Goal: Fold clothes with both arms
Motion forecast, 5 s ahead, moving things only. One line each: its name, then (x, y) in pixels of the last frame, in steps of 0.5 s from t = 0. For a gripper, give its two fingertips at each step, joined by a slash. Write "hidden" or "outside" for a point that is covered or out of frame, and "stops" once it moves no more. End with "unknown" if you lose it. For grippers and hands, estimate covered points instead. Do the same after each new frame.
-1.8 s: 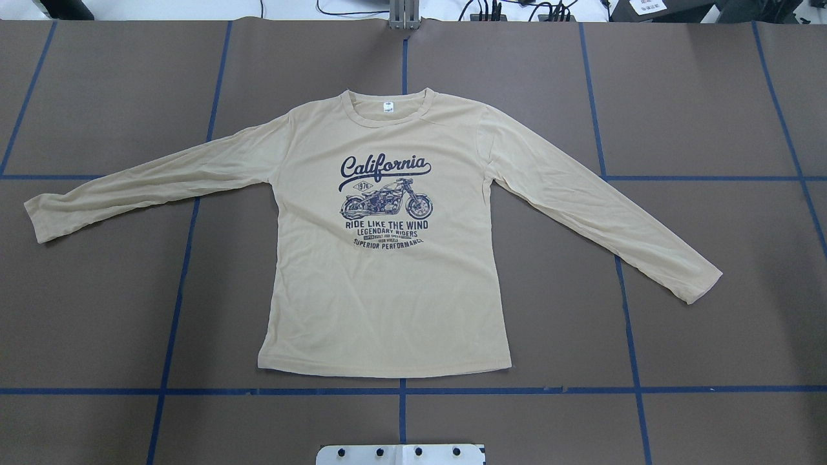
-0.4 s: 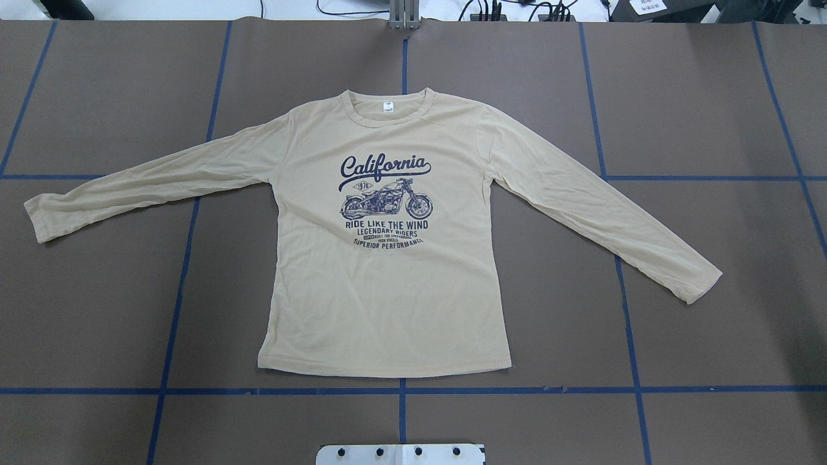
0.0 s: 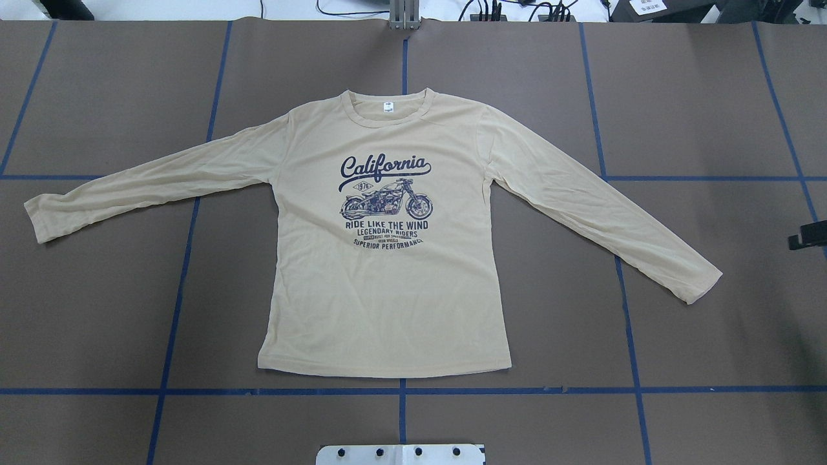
cream long-sleeve shirt: (384, 226) (384, 226) (384, 226) (384, 226) (383, 226) (378, 225) (373, 225) (364, 226) stops
robot's right gripper: (774, 248)/(822, 254) (705, 261)/(747, 269) (703, 269)/(730, 274) (697, 268)/(720, 272) (702, 267)/(702, 267) (670, 254)/(670, 254) (550, 189)/(551, 189) (430, 112)/(431, 112) (322, 69)/(323, 69) (255, 65)/(264, 70) (203, 34)/(253, 67)

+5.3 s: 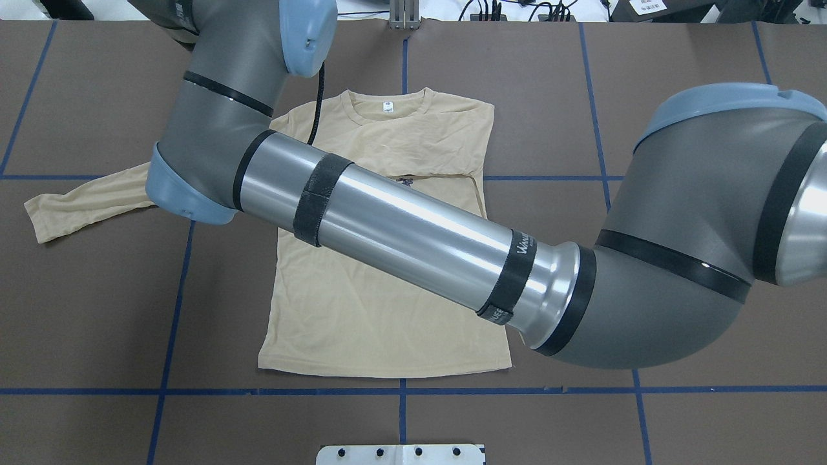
robot's left gripper: outside outside outside outside/(22, 224) (18, 218)/(49, 244) (24, 223)/(51, 246) (27, 226)/(50, 245) (29, 227)/(49, 244) (33, 231)/(49, 244) (39, 234)/(53, 246) (52, 232)/(53, 232)
robot's right gripper: (216, 46)/(269, 78) (306, 80)/(361, 103) (474, 123)/(534, 133) (593, 156)/(654, 156) (632, 170)/(693, 167) stops

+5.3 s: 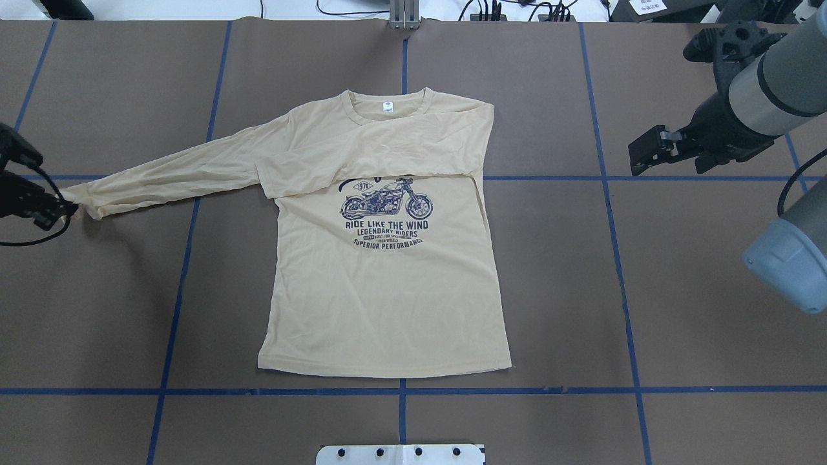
cream long-sleeve shirt: (364, 230) (371, 230) (382, 235) stops
robot's left gripper: (74, 209)/(74, 210) (155, 144)/(156, 144) (329, 136)/(330, 136) (468, 161)/(468, 161) (471, 174)/(487, 173) (411, 187)/(461, 191) (317, 239)/(368, 249) (256, 292)/(304, 305) (247, 346)/(290, 352) (254, 358)/(290, 362) (260, 360)/(287, 363)
robot's right gripper: (635, 170)/(694, 168) (633, 169)/(693, 167) (632, 168)/(692, 166) (631, 167)/(690, 165) (629, 167)/(689, 166) (579, 185)/(637, 193) (506, 267)/(562, 281) (492, 335)/(547, 347) (494, 349)/(547, 360) stops

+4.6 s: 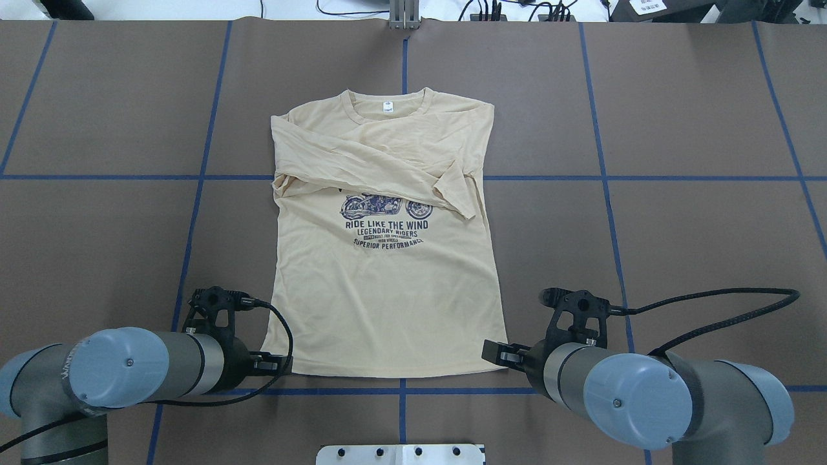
robot's left gripper: (256, 359)/(289, 363) (261, 360)/(287, 363) (268, 361)/(281, 363) (268, 362)/(276, 363) (267, 362)/(274, 363) (271, 361)/(272, 361) (272, 361)/(273, 361) (273, 362)/(274, 362) (273, 362)/(274, 362) (274, 362)/(274, 362) (278, 371)/(279, 371)
robot's right gripper: (495, 350)/(547, 361) (495, 350)/(547, 361) (496, 351)/(547, 362) (495, 352)/(547, 363) (495, 353)/(547, 364) (494, 356)/(545, 366) (495, 360)/(526, 367) (502, 366)/(517, 369) (500, 365)/(514, 368) (503, 365)/(510, 366) (500, 359)/(500, 359)

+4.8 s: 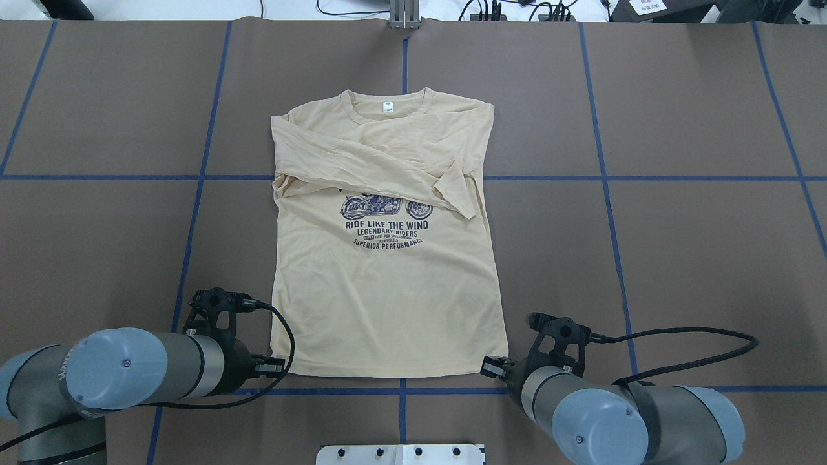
cream long-sleeve shirt: (384, 238) (385, 264) (385, 327) (379, 285) (379, 267) stops
robot's left gripper: (275, 363)/(276, 363) (273, 398)/(273, 398) (229, 453)/(229, 453) (275, 335)/(275, 335) (260, 241)/(261, 241) (249, 212)/(250, 212) (262, 205)/(262, 205) (239, 206)/(267, 210) (218, 264)/(266, 272) (246, 320)/(293, 325) (259, 339)/(299, 344)
robot's right gripper: (504, 364)/(505, 364) (509, 361)/(509, 361) (553, 381)/(553, 382) (492, 309)/(493, 309) (475, 219)/(476, 219) (472, 188)/(473, 189) (471, 187)/(471, 188) (469, 176)/(493, 186) (474, 174)/(519, 192) (475, 176)/(521, 194) (472, 180)/(518, 199)

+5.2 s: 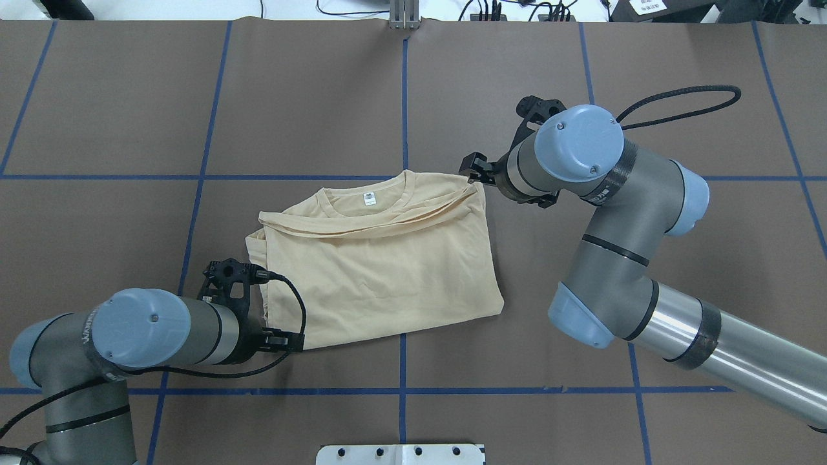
cream long-sleeve shirt: (377, 261) (377, 261) (377, 261) (364, 247) (339, 220) (323, 202) (312, 188) (306, 180) stops
robot's left gripper: (261, 343)/(299, 348) (277, 347)/(289, 348) (276, 340)/(276, 340) (236, 274)/(237, 274) (231, 149)/(231, 149) (234, 79)/(240, 82) (214, 95)/(248, 113) (213, 108)/(255, 125) (222, 119)/(263, 135) stops
robot's right gripper: (471, 182)/(517, 200) (470, 183)/(516, 201) (470, 183)/(515, 201) (468, 185)/(513, 203) (465, 185)/(510, 203) (462, 186)/(508, 204) (426, 184)/(470, 204) (391, 185)/(423, 203) (381, 193)/(397, 203) (378, 202)/(394, 210) (380, 206)/(393, 213)

